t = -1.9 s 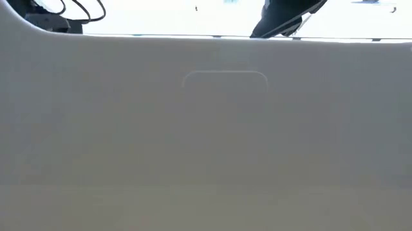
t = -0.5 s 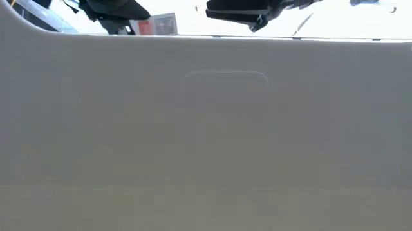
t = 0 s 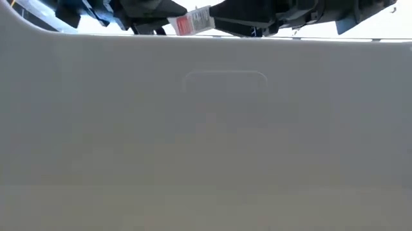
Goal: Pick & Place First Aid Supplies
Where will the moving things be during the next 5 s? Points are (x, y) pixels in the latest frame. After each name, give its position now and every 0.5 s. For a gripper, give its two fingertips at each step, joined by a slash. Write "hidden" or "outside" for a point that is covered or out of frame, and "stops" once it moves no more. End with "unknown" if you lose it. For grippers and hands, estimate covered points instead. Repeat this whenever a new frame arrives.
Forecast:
white packet with red label: (192, 21) (202, 24) (230, 39) hidden hidden hidden hidden hidden hidden hidden hidden
left gripper: (187, 10)/(184, 15) (196, 12)/(192, 17) (179, 3)/(185, 19) (177, 28)/(175, 38) (174, 48)/(166, 54) (170, 53)/(161, 58) (164, 59)/(154, 64) (158, 69)/(149, 73) stops
right gripper: (209, 10)/(212, 25) (207, 18)/(209, 22) (232, 30)/(234, 33) outside outside outside (306, 77)/(310, 78) outside outside outside outside

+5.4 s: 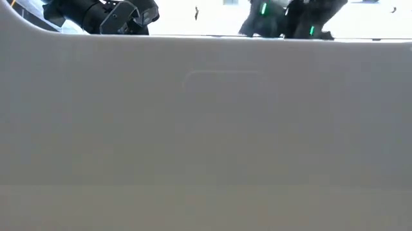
left gripper: (157, 71)/(148, 74) (157, 71)/(148, 74) (157, 71)/(148, 75) (153, 74)/(144, 78) (152, 74)/(143, 78) (151, 75)/(142, 79) (149, 77)/(140, 81) outside outside outside outside

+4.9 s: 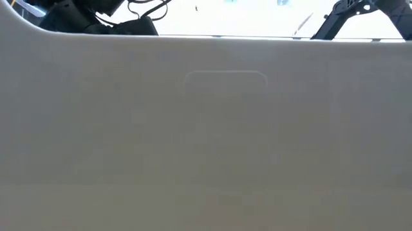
left gripper: outside outside (147, 82)/(138, 85) (167, 76)/(158, 80) (202, 66)/(194, 72) (221, 64)/(213, 70) (207, 57)/(199, 62) (182, 31)/(173, 34) (171, 15)/(160, 18) (172, 34)/(157, 39) (190, 60)/(175, 65)
right gripper: outside outside (288, 93)/(294, 94) (269, 77)/(275, 79) (248, 59)/(255, 61) (243, 52)/(249, 55) (237, 46)/(243, 49) outside outside outside outside

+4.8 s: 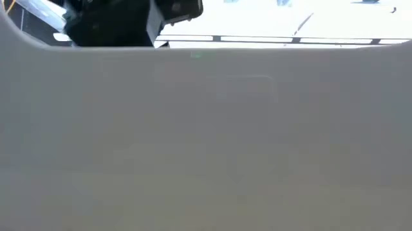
white plastic bin: (207, 137) (206, 138) (206, 138) (206, 138) (206, 138) (206, 138) (206, 138) (206, 138) (206, 138) (190, 84) (207, 111)
thin pale wrapped packet: hidden hidden hidden hidden hidden hidden hidden (169, 36) (175, 20) hidden hidden
left gripper: (164, 64)/(147, 69) (207, 62)/(194, 65) (165, 88)/(152, 89) (142, 110)/(130, 110) (138, 114)/(130, 114) (135, 117)/(130, 117) (148, 93)/(144, 95) (172, 32)/(167, 37) (162, 20)/(147, 33) outside outside
right gripper: outside outside outside (244, 1)/(247, 5) (242, 3)/(246, 8) (240, 6)/(244, 12) (249, 7)/(252, 12) (271, 18)/(274, 22) outside outside outside

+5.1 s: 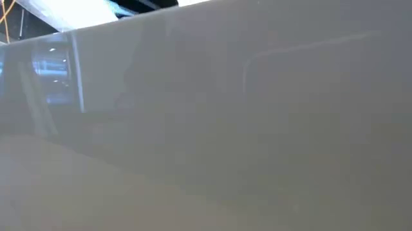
white plastic bin: (212, 121) (212, 121) (212, 121) (212, 103) (211, 99) (206, 114) stops

